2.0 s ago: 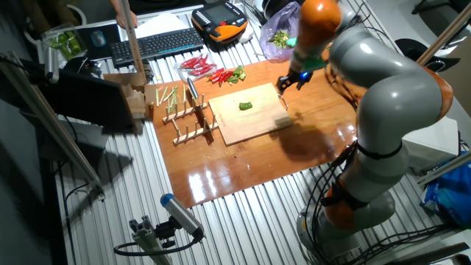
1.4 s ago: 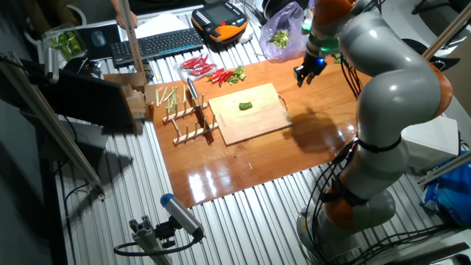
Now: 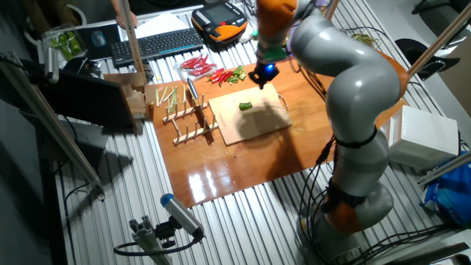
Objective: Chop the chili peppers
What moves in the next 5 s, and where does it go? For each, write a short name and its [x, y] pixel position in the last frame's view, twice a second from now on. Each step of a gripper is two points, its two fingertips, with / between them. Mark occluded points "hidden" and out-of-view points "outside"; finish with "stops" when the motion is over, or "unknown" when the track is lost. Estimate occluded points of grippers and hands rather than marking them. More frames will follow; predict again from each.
gripper: [261, 88]/[261, 88] [249, 90]/[249, 90] [238, 93]/[238, 93] [238, 93]/[238, 93] [238, 93]/[238, 93] [237, 92]/[237, 92] [222, 86]/[222, 86] [206, 92]/[210, 90] [197, 99]/[204, 97] [194, 104]/[204, 100] [197, 107]/[207, 103]

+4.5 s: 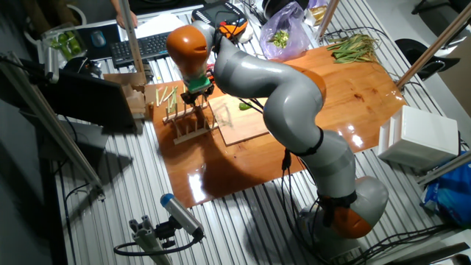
kitchen knife: [197, 102] [197, 102] [197, 102] [197, 102] [198, 103] [200, 101] [204, 97] [210, 91] [222, 88] [232, 88] [233, 89]
gripper: [194, 104]/[204, 100] [197, 107]/[207, 103] [197, 108]/[206, 104] [199, 108]/[205, 106] [201, 107]/[203, 107] [203, 105]/[204, 105] [205, 99]/[206, 98] [212, 93]/[213, 92] [222, 84]/[223, 84] [233, 87]/[233, 87] [231, 87]/[232, 87]

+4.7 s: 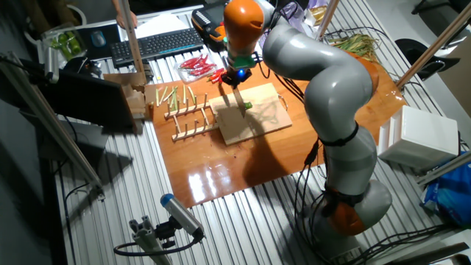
kitchen knife: [235, 89] [232, 90] [232, 89] [234, 87] [237, 86] [242, 87] [248, 90] [244, 94] [242, 96] stops
gripper: [233, 88]/[234, 87] [230, 89]/[230, 89] [229, 89]/[230, 89] [229, 89]/[229, 89] [234, 84]/[235, 84] [245, 83]/[245, 83] [246, 88]/[247, 88] [243, 93]/[243, 93] [241, 96]/[242, 96] stops

